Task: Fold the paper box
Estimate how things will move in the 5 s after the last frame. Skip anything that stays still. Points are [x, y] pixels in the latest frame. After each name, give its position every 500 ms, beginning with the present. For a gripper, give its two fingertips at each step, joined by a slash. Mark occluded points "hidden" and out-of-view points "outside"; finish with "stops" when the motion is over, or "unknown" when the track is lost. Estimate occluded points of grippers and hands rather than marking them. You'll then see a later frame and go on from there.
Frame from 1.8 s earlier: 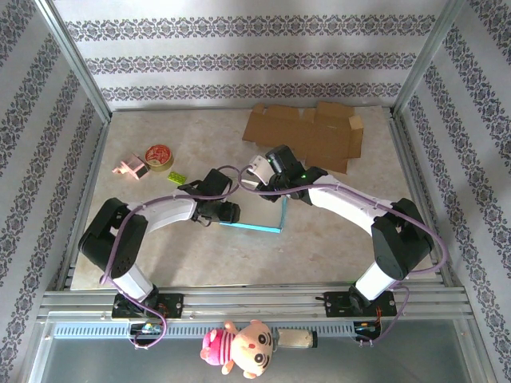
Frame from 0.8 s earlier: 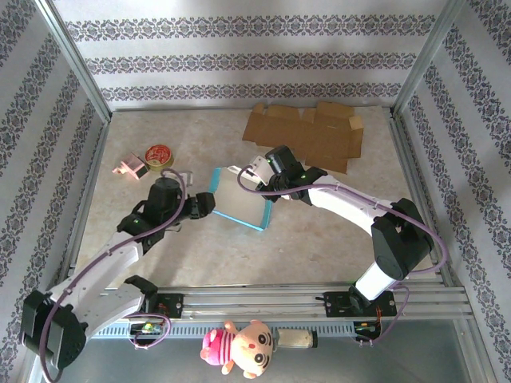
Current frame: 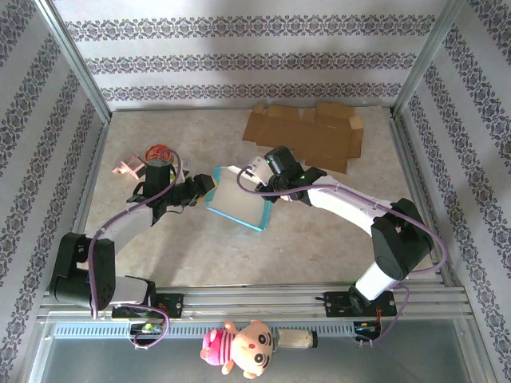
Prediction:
blue and white paper box: [240, 198] [238, 197] [241, 196] [243, 196] [246, 199] [245, 201] [244, 204] [246, 205] [249, 206] [247, 207] [245, 207]
robot's left gripper: [209, 191]/[217, 184] [204, 189]/[212, 186] [212, 186]/[221, 183] [214, 187]/[222, 185] [216, 195]/[223, 195] [216, 201]/[224, 201] [209, 191]/[223, 191] [191, 172]/[208, 169] [202, 194]/[221, 188] [206, 194]/[222, 186] [210, 185]/[227, 180]
robot's right gripper: [259, 188]/[263, 184] [258, 189]/[262, 184] [259, 189]/[262, 184] [258, 190]/[262, 185] [259, 191]/[263, 186] [260, 186]/[263, 183] [261, 185]/[264, 184] [264, 219]/[268, 222] stops

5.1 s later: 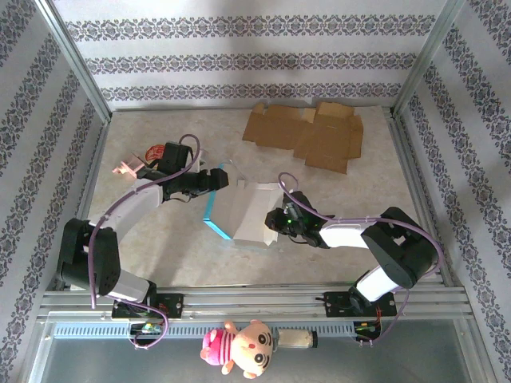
robot's left gripper: [212, 188]/[228, 183] [221, 192]/[227, 191] [223, 191]/[227, 191] [225, 192]/[228, 192] [221, 193]/[225, 193] [223, 193]/[227, 193] [221, 190]/[225, 190] [225, 190]/[229, 190] [227, 186]/[231, 187] stops
robot's right gripper: [267, 220]/[269, 221] [264, 219]/[275, 222] [279, 188]/[299, 180] [247, 178]/[253, 171] [248, 175]/[248, 175] [242, 172]/[247, 165] [244, 172]/[244, 172] [235, 182]/[240, 178] [241, 178]/[244, 174] [266, 154]/[273, 145] [263, 167]/[265, 157]

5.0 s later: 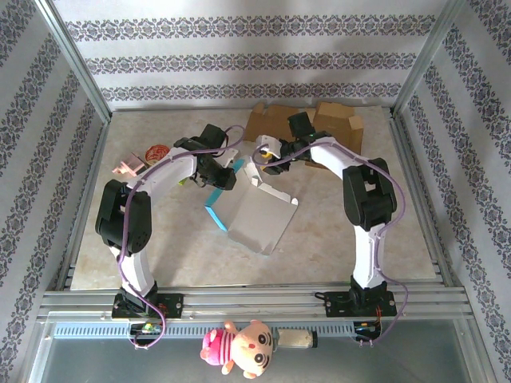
blue and white paper box: [252, 207] [251, 208] [250, 208] [251, 206] [255, 202] [247, 202] [254, 205] [268, 207] [257, 196] [254, 197] [252, 198]
robot's left gripper: [228, 185]/[231, 186] [228, 183]/[232, 185] [228, 183]/[231, 185] [225, 183]/[229, 184] [229, 183]/[238, 184] [220, 176]/[239, 178] [172, 181]/[191, 173] [174, 205]/[190, 194] [159, 205]/[176, 194] [149, 206]/[173, 197] [172, 194]/[194, 190]
robot's right gripper: [263, 168]/[264, 157] [256, 170]/[255, 160] [248, 174]/[247, 164] [245, 176]/[244, 167] [239, 179]/[239, 175] [235, 169]/[235, 169] [251, 173]/[251, 173] [250, 199]/[250, 199] [226, 198]/[226, 198] [225, 210]/[213, 204] [233, 202]/[229, 184]

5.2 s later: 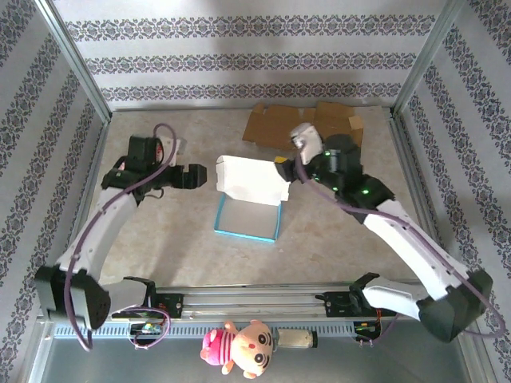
blue and white paper box: [251, 199] [251, 199] [251, 199] [252, 193] [253, 186] [253, 186] [252, 192] [251, 199] [250, 207] [249, 211] [250, 211]
robot's left gripper: [184, 172]/[206, 175] [204, 161]/[220, 173] [217, 164]/[228, 175] [223, 169]/[223, 170] [220, 148]/[221, 148] [224, 171]/[225, 171] [223, 187]/[230, 186] [223, 215]/[234, 214] [220, 224]/[236, 222] [223, 225]/[237, 225] [194, 196]/[208, 187]
robot's right gripper: [275, 160]/[296, 144] [276, 182]/[293, 175] [278, 182]/[287, 178] [283, 181]/[283, 181] [279, 154]/[279, 154] [279, 176]/[279, 176] [280, 184]/[280, 184] [272, 208]/[279, 207] [265, 229]/[287, 219] [284, 227]/[306, 214] [278, 182]/[296, 185]

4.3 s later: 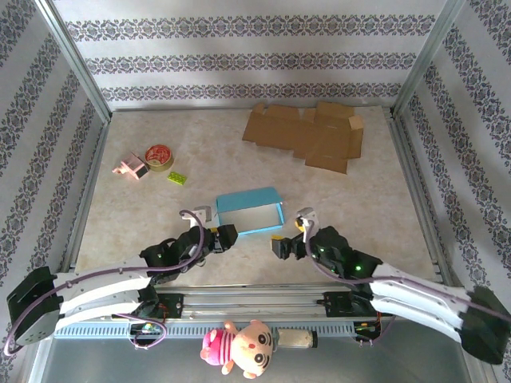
blue and white paper box: [249, 211] [249, 211] [250, 211] [251, 212] [252, 212] [253, 213] [256, 208] [260, 202] [265, 195] [269, 188] [268, 185]
robot's left gripper: [218, 230]/[234, 228] [217, 203]/[231, 200] [206, 216]/[218, 207] [216, 216]/[219, 213] [212, 227]/[214, 226] [214, 220]/[226, 211] [224, 219]/[232, 212] [217, 204]/[230, 192] [237, 195]/[244, 183] [241, 182]/[243, 177] [242, 177]/[244, 173]
robot's right gripper: [272, 236]/[294, 224] [285, 188]/[307, 186] [278, 196]/[291, 199] [277, 206]/[283, 207] [275, 215]/[283, 216] [273, 205]/[288, 206] [278, 208]/[283, 209] [286, 203]/[289, 206] [290, 201]/[293, 204] [292, 197]/[297, 202] [293, 175]/[309, 180]

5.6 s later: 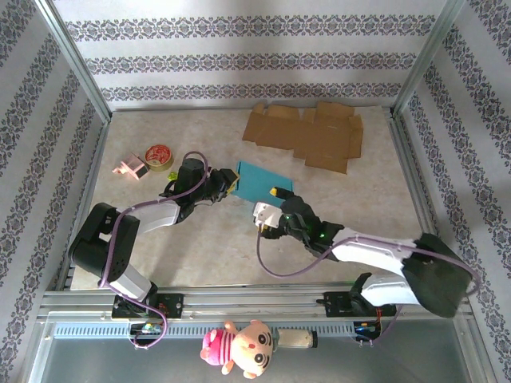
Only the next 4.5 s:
blue and white paper box: [262, 186] [255, 188] [248, 190] [241, 191] [250, 210] stops
robot's left gripper: [236, 182]/[238, 177] [235, 183]/[238, 178] [228, 185]/[237, 171] [170, 163]/[197, 158] [159, 187]/[188, 187] [178, 193]/[201, 194] [194, 201]/[213, 204] [200, 204]/[216, 207] [206, 203]/[214, 204] [211, 202]/[213, 202]
robot's right gripper: [261, 221]/[272, 194] [259, 205]/[263, 189] [259, 193]/[262, 186] [249, 194]/[249, 185] [250, 216]/[249, 202] [249, 202]/[253, 182] [287, 197]/[297, 193] [282, 199]/[286, 197] [282, 199]/[283, 199] [281, 199]/[282, 199]

